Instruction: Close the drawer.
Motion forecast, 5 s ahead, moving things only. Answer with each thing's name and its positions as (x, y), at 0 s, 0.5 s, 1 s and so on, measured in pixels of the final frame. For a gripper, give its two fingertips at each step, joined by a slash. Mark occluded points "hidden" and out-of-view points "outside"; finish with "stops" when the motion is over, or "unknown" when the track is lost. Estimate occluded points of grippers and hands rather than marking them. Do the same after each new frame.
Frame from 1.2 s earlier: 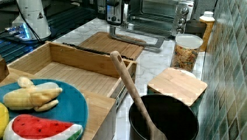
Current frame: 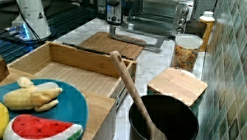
wooden drawer with black handle: (75, 73) (75, 73) (75, 73) (75, 73) (75, 73) (75, 73) (73, 75) (67, 80) (53, 91) (37, 105) (34, 108)
black robot gripper: (125, 15)/(127, 15) (117, 25)/(120, 25) (110, 34)/(112, 34) (106, 41)/(109, 41) (105, 46)/(108, 46) (102, 50)/(105, 51) (98, 55)/(101, 55) (93, 59)/(96, 59) (84, 68)/(87, 69) (68, 83)/(72, 83) (65, 85)/(69, 86)

